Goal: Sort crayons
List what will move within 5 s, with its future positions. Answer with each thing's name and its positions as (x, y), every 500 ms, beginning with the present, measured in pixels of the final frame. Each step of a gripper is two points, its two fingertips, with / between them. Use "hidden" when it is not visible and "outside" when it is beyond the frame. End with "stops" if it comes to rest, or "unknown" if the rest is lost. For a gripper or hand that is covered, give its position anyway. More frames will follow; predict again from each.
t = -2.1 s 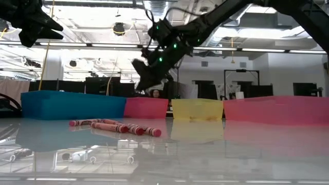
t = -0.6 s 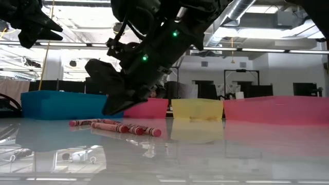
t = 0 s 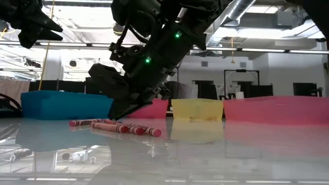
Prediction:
red crayon: (114, 123) (114, 123) (114, 123) (114, 123) (121, 123) (127, 122) (132, 121) (137, 121) (140, 121) (142, 121) (150, 95)
robot's right gripper: (113, 116)/(117, 115) (121, 121)/(125, 120) (104, 90)/(108, 90) (99, 99)/(104, 100) (96, 115)/(103, 116) (94, 116)/(101, 117) (112, 101)/(118, 99) (127, 113)/(131, 110) (138, 125)/(141, 122) (143, 130)/(143, 130) (137, 94)/(137, 94)

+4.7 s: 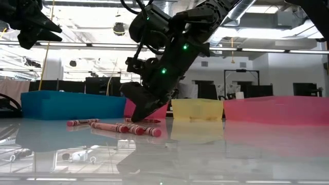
red crayon: (142, 121) (156, 78) (186, 74) (197, 95) (197, 76) (197, 87) hidden hidden hidden hidden hidden
robot's right gripper: (138, 122)/(139, 122) (148, 79)/(148, 79) (182, 71)/(182, 71) (191, 95)/(191, 95) (190, 73)/(190, 73) (192, 83)/(192, 83) (194, 102)/(194, 102) (190, 100)/(192, 100) (160, 75)/(163, 76) (143, 78)/(148, 80) (139, 98)/(144, 99)

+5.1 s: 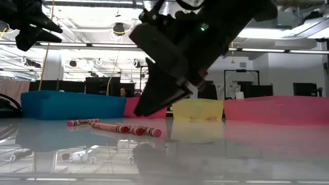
pink crayon: (144, 130) (148, 129) (156, 120) (170, 101) (207, 68) (246, 57) (271, 76) hidden hidden hidden hidden
red crayon: (129, 128) (118, 129) (114, 129) stops
red crayon: (109, 127) (81, 129) (43, 131) (18, 131) (10, 131) stops
robot's left gripper: (62, 40)/(63, 32) (62, 40)/(63, 32) (62, 40)/(63, 32) (62, 40)/(63, 32) (67, 30)/(65, 20) (61, 36)/(55, 24) (66, 30)/(60, 17) (68, 30)/(62, 18) (68, 30)/(62, 18) (71, 31)/(65, 20) (70, 32)/(66, 20)
robot's right gripper: (139, 104)/(145, 105) (137, 120)/(143, 121) (158, 131)/(162, 130) (161, 123)/(161, 123) (193, 61)/(193, 61) (244, 49)/(244, 49) (268, 71)/(268, 71) (283, 93)/(284, 93) (275, 97)/(280, 96) (209, 64)/(214, 67) (148, 76)/(155, 79)

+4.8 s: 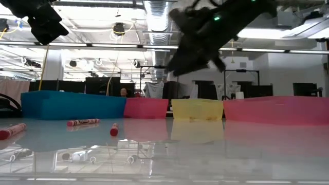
red crayon: (114, 129) (114, 129) (114, 129) (97, 129) (65, 129) (47, 129) (29, 129) (29, 129) (29, 129) (29, 129) (38, 130)
red crayon: (12, 131) (12, 131) (12, 131) (12, 131) (12, 131) (11, 131) (10, 131) (10, 131) (10, 131) (10, 131) (22, 131)
robot's left gripper: (70, 32)/(66, 20) (70, 32)/(66, 20) (70, 32)/(66, 20) (70, 33)/(66, 20) (70, 33)/(66, 21) (41, 47)/(30, 33) (8, 108)/outside (17, 111)/outside (14, 110)/outside outside outside
robot's right gripper: (173, 64)/(178, 68) (127, 89)/(136, 90) (121, 99)/(132, 99) (120, 115)/(132, 115) (104, 96)/(115, 97) (84, 83)/(93, 84) (105, 16)/(111, 21) outside outside outside outside

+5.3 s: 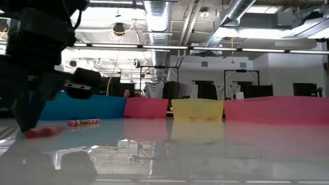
red crayon: (53, 130) (117, 129) (154, 127) (186, 126) (206, 126) (217, 125) (219, 125) (221, 125) (203, 121) (198, 111) (198, 99)
red crayon: (39, 132) (98, 130) (135, 128) (170, 127) (191, 126) (201, 126) stops
robot's left gripper: (41, 123)/(41, 123) (61, 128)/(61, 128) (82, 80)/(82, 80) outside outside outside outside outside outside outside outside
robot's right gripper: outside outside/(147, 0) (189, 55)/(196, 55) (187, 94)/(196, 92) (195, 114)/(207, 112) (206, 134)/(217, 131) (213, 134)/(218, 132) (212, 130)/(215, 129) (198, 121)/(198, 121) (170, 100)/(171, 100) (189, 74)/(189, 74)

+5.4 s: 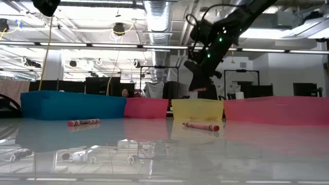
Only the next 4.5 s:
red crayon: (197, 90) (200, 99) hidden hidden hidden hidden hidden hidden hidden hidden
red crayon: (201, 126) (201, 126) (201, 126) (201, 126) (201, 126) (201, 126) (201, 126) (200, 126) (200, 120) (198, 111)
robot's left gripper: outside outside outside outside (62, 1)/outside (62, 1)/outside (61, 3)/outside stops
robot's right gripper: (193, 89)/(193, 89) (195, 101)/(196, 101) (186, 96)/(188, 96) (166, 63)/(167, 69) (188, 71)/(191, 73) (197, 77)/(201, 78) (197, 103)/(201, 104) (197, 129)/(202, 128) (201, 130)/(201, 130) (190, 93)/(190, 93)

